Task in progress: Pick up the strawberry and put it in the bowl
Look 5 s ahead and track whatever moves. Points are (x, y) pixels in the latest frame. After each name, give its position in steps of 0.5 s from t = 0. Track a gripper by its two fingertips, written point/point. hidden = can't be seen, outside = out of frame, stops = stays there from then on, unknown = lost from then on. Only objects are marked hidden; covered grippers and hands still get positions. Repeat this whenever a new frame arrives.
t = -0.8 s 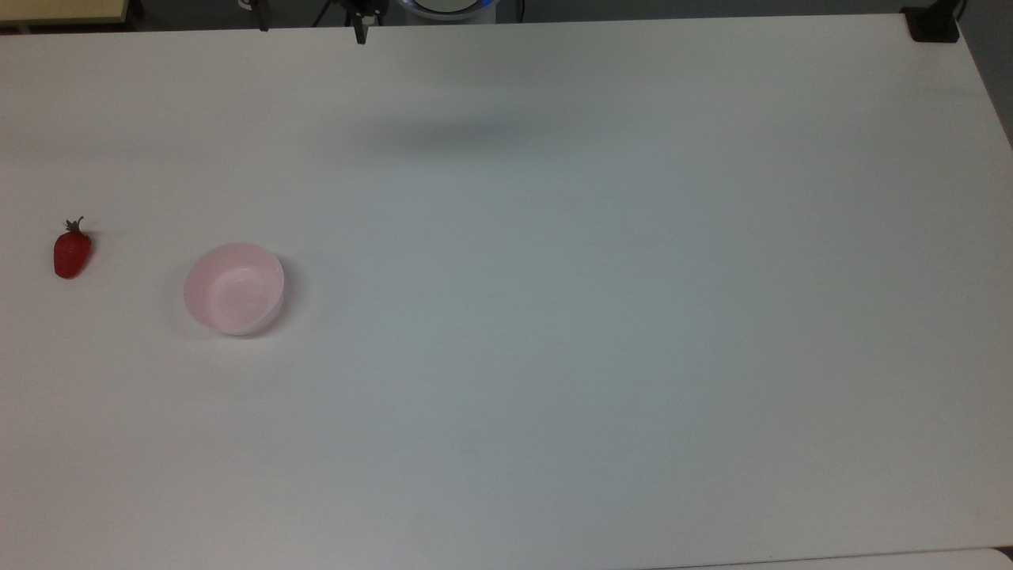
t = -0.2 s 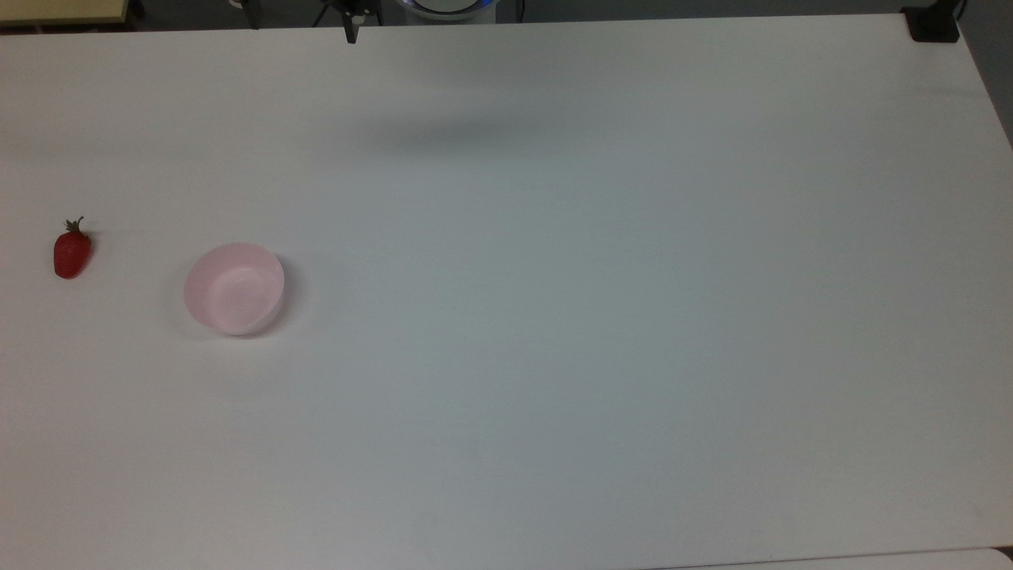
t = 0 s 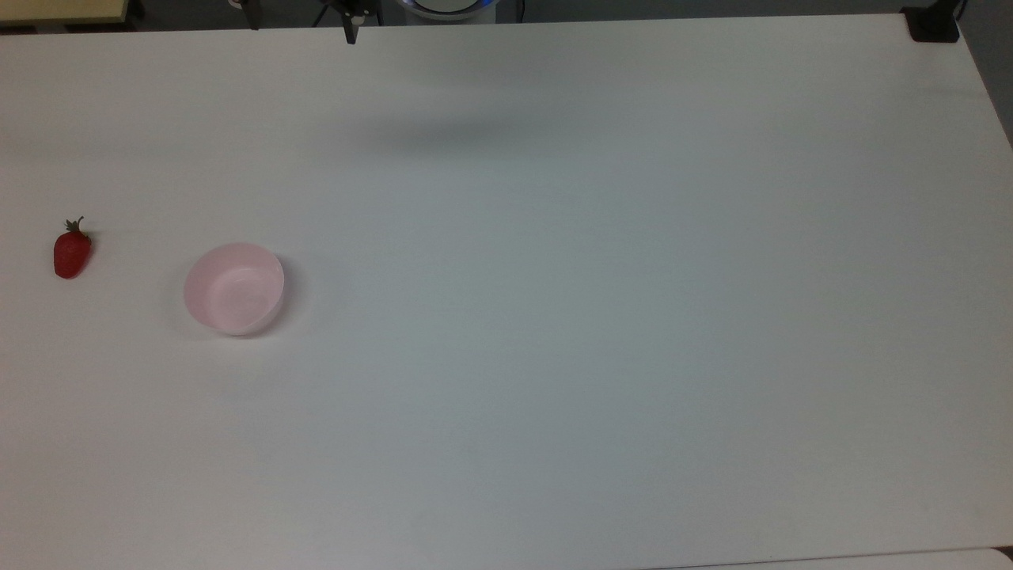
gripper: (261, 22)/(349, 35) (247, 25)/(335, 39) (210, 75)/(293, 93) (166, 139)/(243, 164) (156, 174)/(228, 200) (150, 194)/(216, 224) (159, 210)/(221, 242) (162, 232)/(218, 264) (145, 225)/(200, 260) (74, 198)/(126, 236) (57, 227)/(106, 264)

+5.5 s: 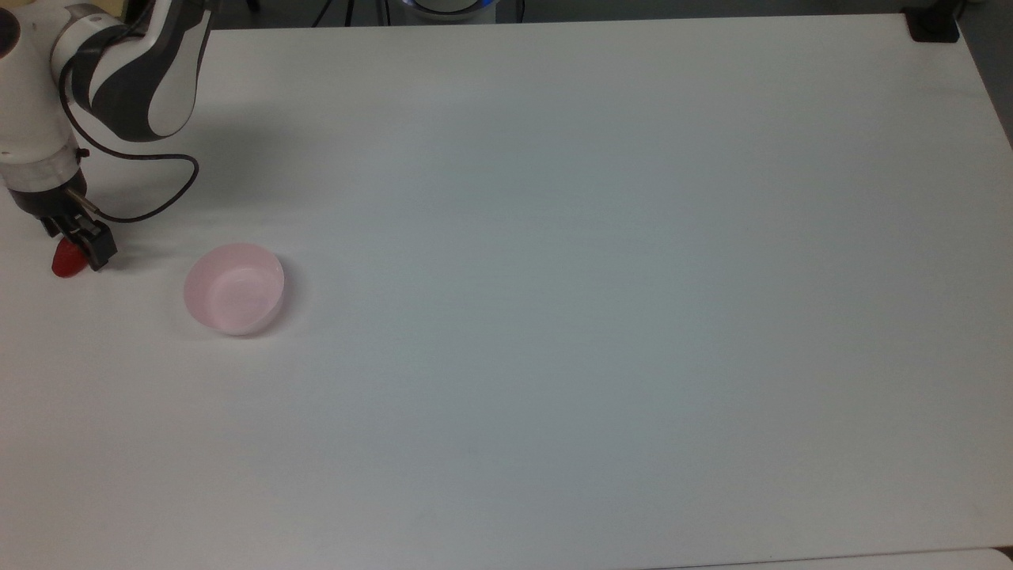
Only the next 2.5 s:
red strawberry: (71, 252) (73, 257) (117, 260) (203, 281) (247, 308) (245, 309)
gripper: (58, 234)/(98, 265) (63, 250)/(89, 270) (111, 252)/(138, 268) (200, 270)/(233, 284) (249, 242)/(322, 264) (378, 106)/(464, 117)

